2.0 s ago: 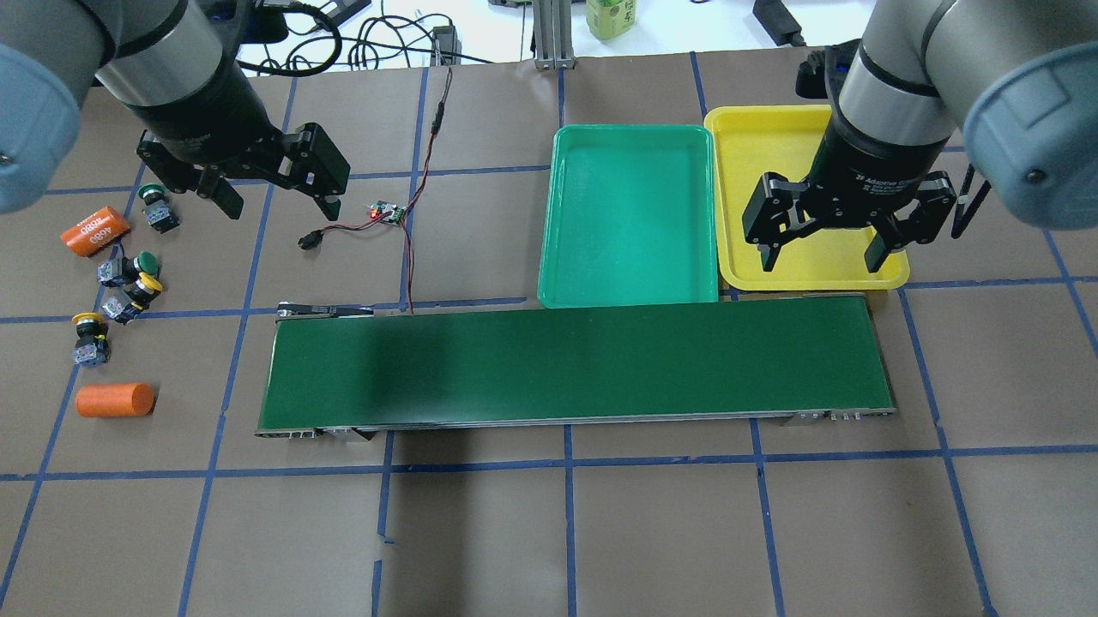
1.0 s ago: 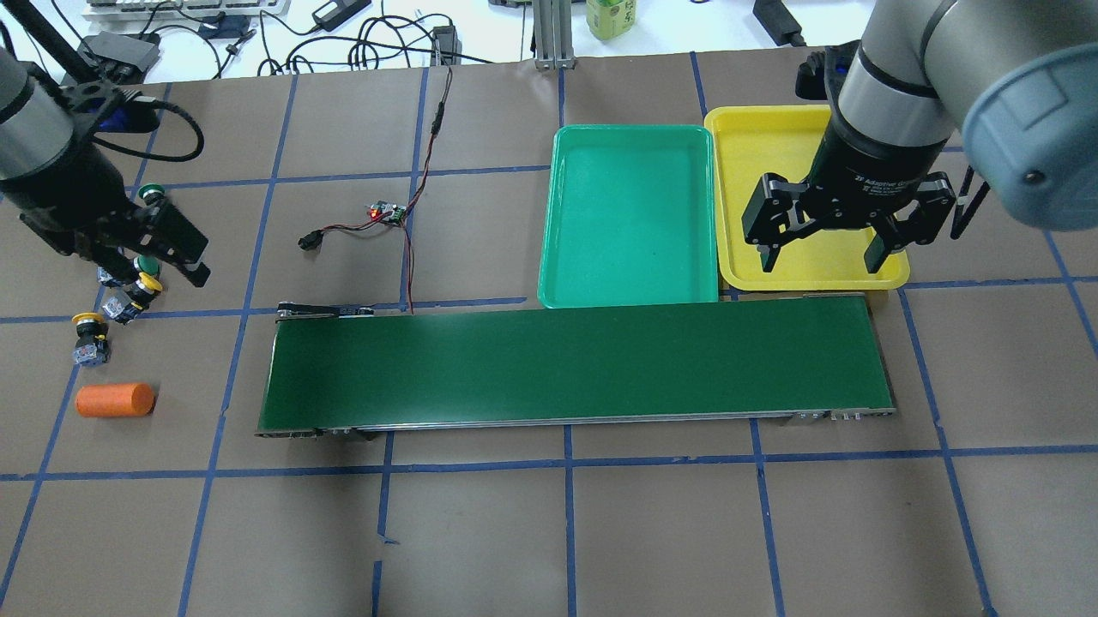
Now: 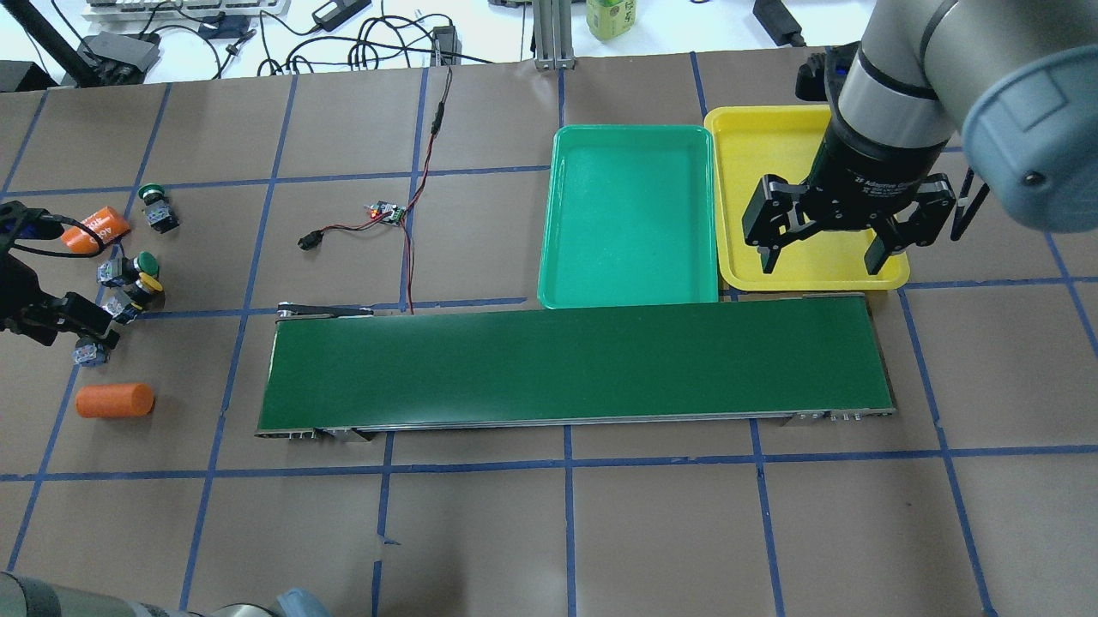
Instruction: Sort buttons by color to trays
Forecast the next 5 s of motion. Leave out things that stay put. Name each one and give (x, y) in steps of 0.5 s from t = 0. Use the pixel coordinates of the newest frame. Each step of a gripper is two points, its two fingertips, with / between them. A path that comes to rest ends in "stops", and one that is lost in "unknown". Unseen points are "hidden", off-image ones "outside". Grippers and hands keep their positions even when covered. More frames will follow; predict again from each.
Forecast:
plain orange cylinder: (115, 401) (115, 401) (115, 401) (114, 402) (110, 406) (117, 402) (172, 363) (224, 333) (264, 342) (303, 351) (341, 360)
robot's left gripper: (59, 339)/(117, 341) (71, 367)/(128, 369) (81, 374)/(136, 376) (91, 381)/(145, 382) (99, 390)/(151, 391) (87, 396)/(136, 400) (111, 351)/(163, 356) (223, 315)/(279, 314) (288, 342)/(345, 337) (285, 346)/(347, 337) (192, 317)/(253, 311)

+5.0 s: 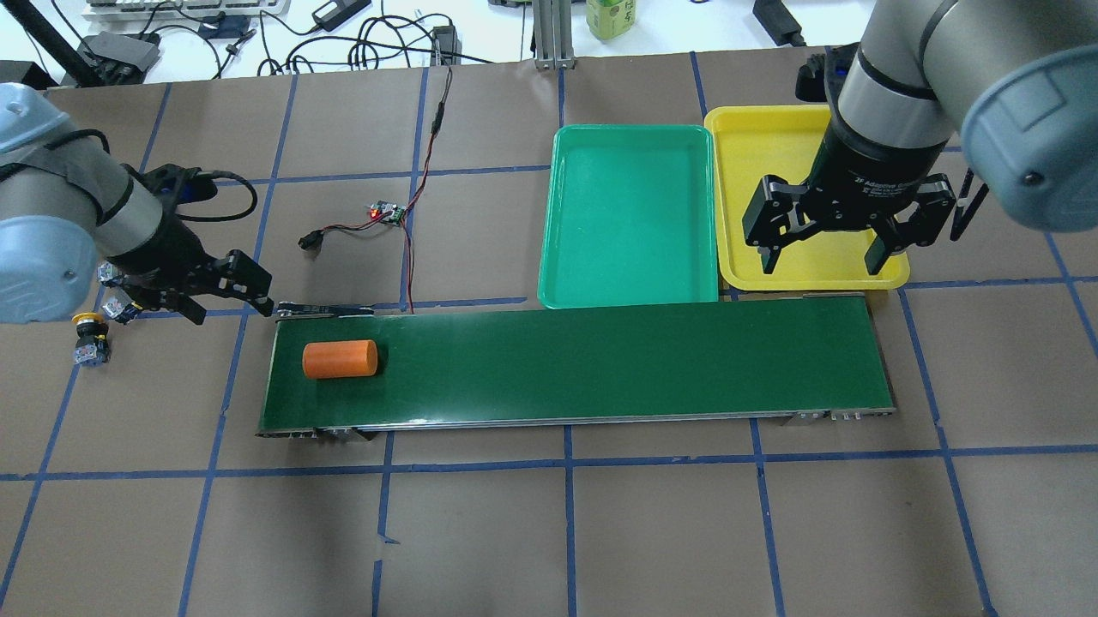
plain orange cylinder: (340, 360) (354, 359) (368, 358) (382, 358) (397, 358) (411, 358) (424, 357) (437, 357) (451, 357) (464, 357) (477, 356)
yellow push button: (89, 339) (89, 339) (89, 339) (89, 339) (80, 338) (108, 337) (185, 338) (247, 344) (293, 353) (338, 363) (354, 363)
robot's left gripper: (203, 317)/(265, 310) (76, 321)/(137, 317) (39, 330)/(99, 323) (53, 340)/(106, 332) (70, 342)/(102, 338) (73, 332)/(100, 329) (160, 313)/(187, 309) (267, 350)/(294, 345) (321, 353)/(349, 349) (275, 341)/(339, 334) (138, 306)/(200, 304)

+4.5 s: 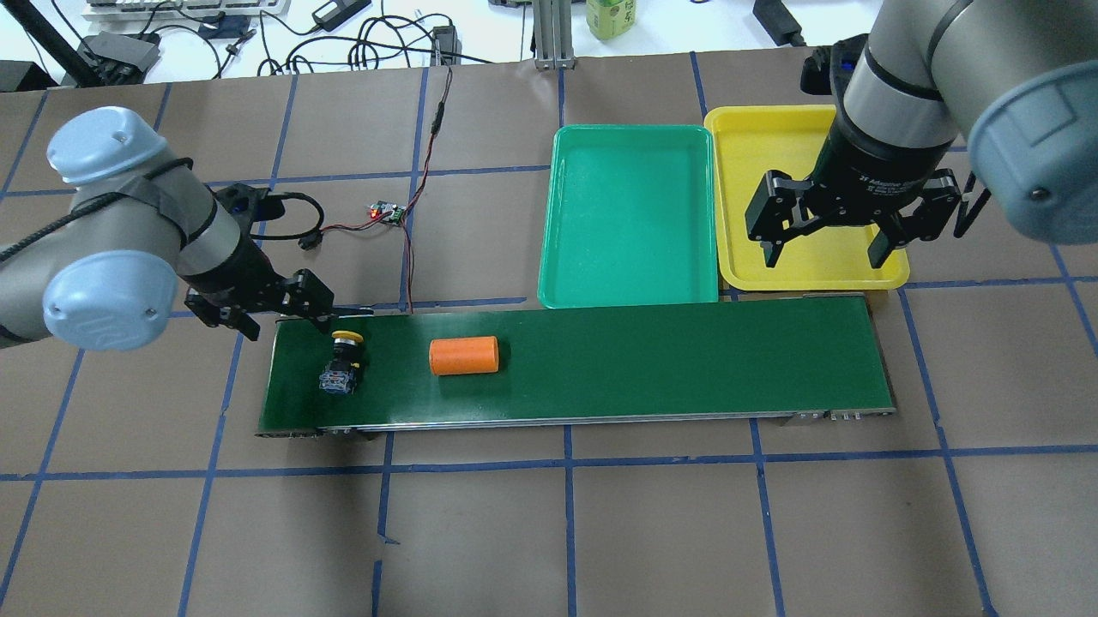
plain orange cylinder: (465, 357) (478, 356) (491, 355) (504, 355) (517, 354) (529, 353) (542, 353) (555, 353) (569, 354) (583, 354) (596, 353)
yellow push button: (341, 363) (355, 363) (369, 362) (382, 362) (395, 362) (407, 361) (419, 360) (432, 360) (445, 359) (458, 358) (471, 358)
yellow push button: hidden hidden (132, 298) (132, 298) (132, 298) (133, 298) (143, 292) (185, 284) (277, 298) (339, 318) (372, 344)
robot's left gripper: (266, 336)/(330, 329) (128, 307)/(190, 305) (73, 296)/(123, 314) (86, 297)/(125, 324) (107, 299)/(142, 325) (112, 296)/(143, 322) (120, 297)/(137, 309) (171, 292)/(194, 298) (246, 305)/(273, 305) (349, 334)/(377, 333) (353, 357)/(388, 354)

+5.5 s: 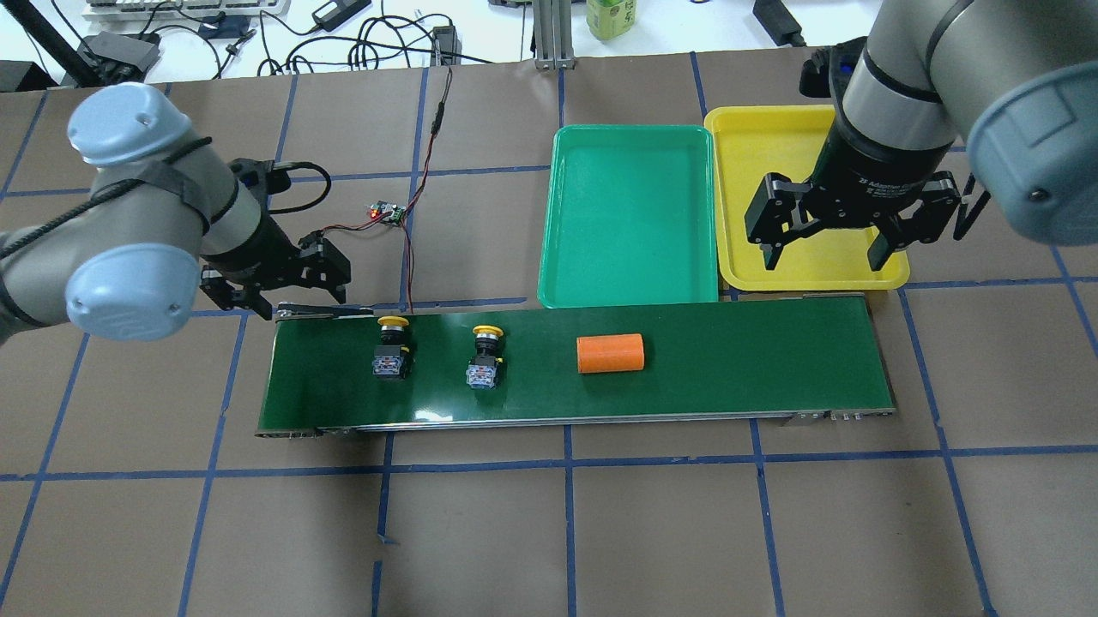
plain orange cylinder: (611, 353) (624, 353) (638, 352) (651, 351) (664, 351) (678, 350) (692, 350) (707, 349) (721, 348) (736, 348) (751, 348)
yellow push button: (486, 357) (498, 357) (511, 357) (525, 355) (537, 355) (551, 354) (565, 353) (580, 352) (593, 351) (608, 351) (622, 351)
yellow push button: (391, 348) (405, 348) (417, 347) (431, 346) (443, 345) (456, 344) (470, 344) (484, 343) (497, 343) (512, 342) (526, 341)
green push button: hidden (129, 269) (129, 269) (129, 269) (129, 269) (129, 268) (134, 263) (183, 275) (255, 306) (318, 338) (377, 367)
robot's left gripper: (280, 314)/(346, 299) (170, 279)/(232, 275) (88, 260)/(137, 280) (84, 259)/(112, 297) (101, 251)/(123, 292) (117, 257)/(134, 292) (126, 265)/(141, 279) (170, 277)/(192, 284) (266, 317)/(293, 315) (340, 357)/(369, 350) (347, 379)/(392, 369)

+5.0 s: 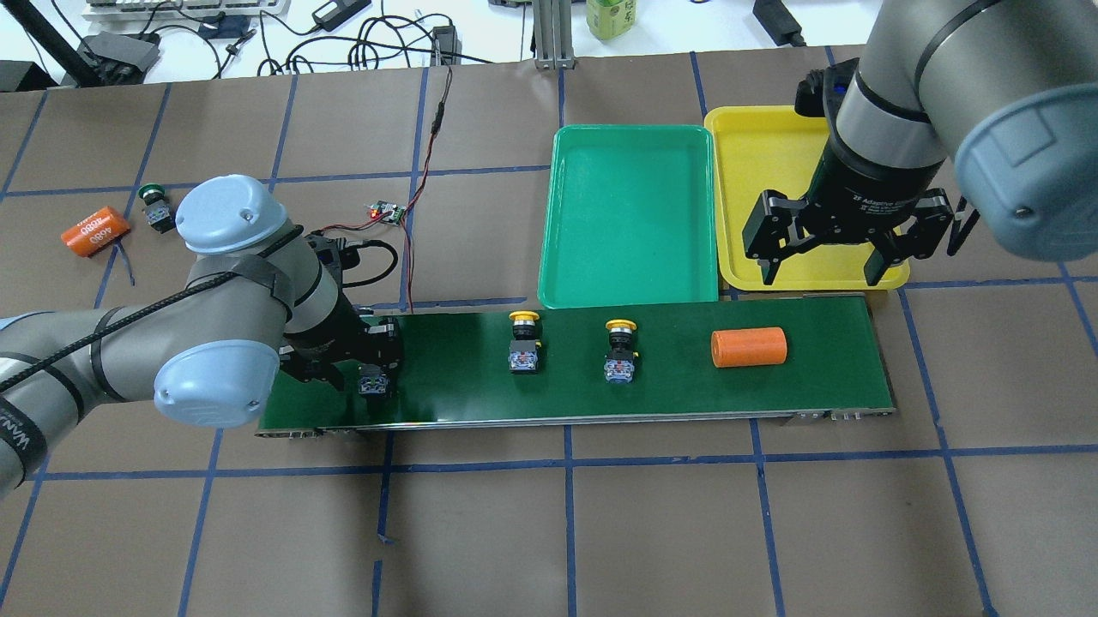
plain orange cylinder: (750, 348) (765, 346) (779, 346) (796, 345) (813, 344) (829, 344) (844, 343) (858, 342) (877, 340) (906, 338) (936, 336)
yellow push button: (621, 351) (636, 350) (650, 350) (667, 350) (682, 348) (698, 348) (713, 348) (725, 335) (740, 303) (768, 264) (796, 224)
yellow push button: (525, 341) (540, 341) (554, 341) (570, 340) (586, 339) (602, 338) (615, 338) (629, 338) (641, 337) (655, 337) (668, 336)
green push button: (376, 367) (392, 367) (407, 367) (422, 365) (438, 365) (453, 364) (468, 363) (481, 362) (494, 361) (507, 361) (521, 360)
green push button: (158, 207) hidden (158, 207) (158, 207) (158, 207) (156, 205) (163, 214) (229, 253) (306, 290) (337, 320) (368, 350)
robot's left gripper: (351, 380)/(389, 371) (279, 318)/(348, 304) (156, 242)/(220, 232) (128, 194)/(185, 188) (129, 200)/(183, 195) (145, 210)/(184, 206) (156, 212)/(181, 209) (209, 258)/(238, 256) (319, 301)/(350, 299) (353, 351)/(383, 353) (341, 346)/(388, 355)
robot's right gripper: (770, 276)/(864, 278) (771, 277)/(864, 279) (770, 278)/(864, 280) (757, 275)/(847, 279) (713, 283)/(792, 283) (686, 315)/(756, 314) (687, 344)/(754, 342) (709, 355)/(740, 354) (729, 279)/(762, 280) (766, 196)/(796, 198) (797, 197)/(826, 200)

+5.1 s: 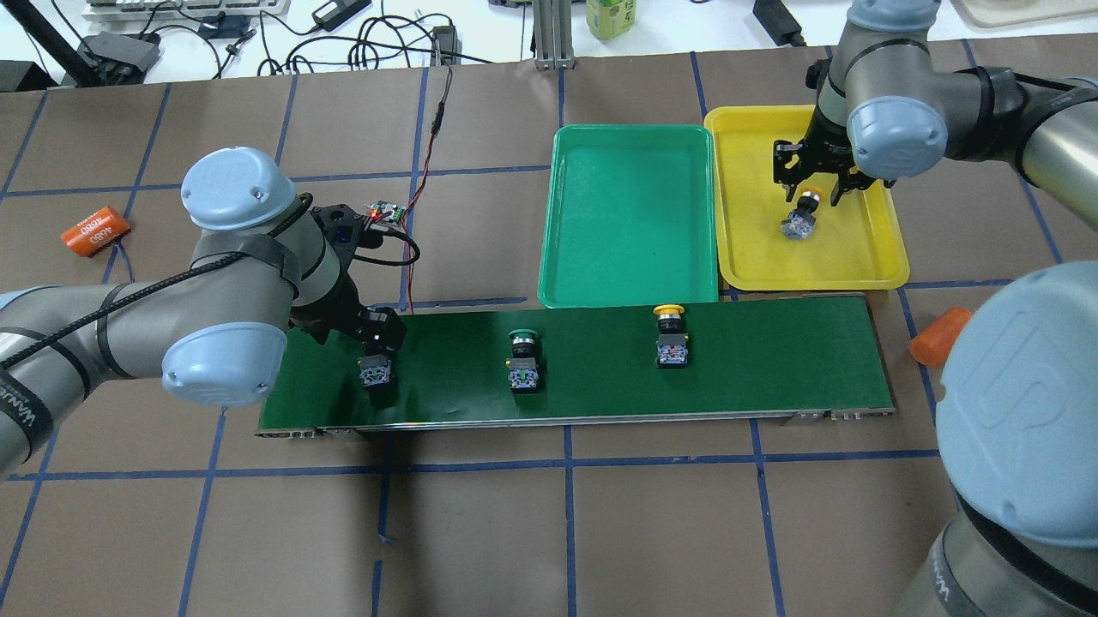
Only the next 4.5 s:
yellow push button: (671, 336) (686, 336) (699, 335) (712, 334) (724, 334) (742, 330) (762, 261) (770, 205) stops
green push button: (523, 360) (537, 360) (551, 360) (564, 359) (576, 358) (587, 358) (599, 357) (611, 357) (624, 357) (633, 357)
green push button: (374, 357) (389, 357) (402, 357) (415, 357) (427, 357) (438, 356) (450, 355) (462, 354) (474, 354) (484, 353)
orange cylinder with white lettering: (94, 231) hidden (94, 231) (94, 231) (95, 232) (94, 231) (111, 245) (167, 273) (250, 306) (316, 333)
robot's left gripper: (334, 337)/(387, 348) (236, 253)/(302, 259) (113, 219)/(172, 229) (67, 212)/(116, 231) (71, 212)/(115, 233) (83, 225)/(118, 244) (94, 226)/(110, 244) (166, 274)/(177, 298) (262, 283)/(266, 314) (327, 327)/(327, 361)
robot's right gripper: (796, 196)/(831, 200) (773, 184)/(845, 190) (709, 255)/(786, 255) (703, 311)/(776, 310) (703, 334)/(770, 333) (730, 341)/(763, 341) (752, 274)/(783, 275) (760, 193)/(787, 195) (757, 195)/(798, 198) (772, 181)/(844, 186)

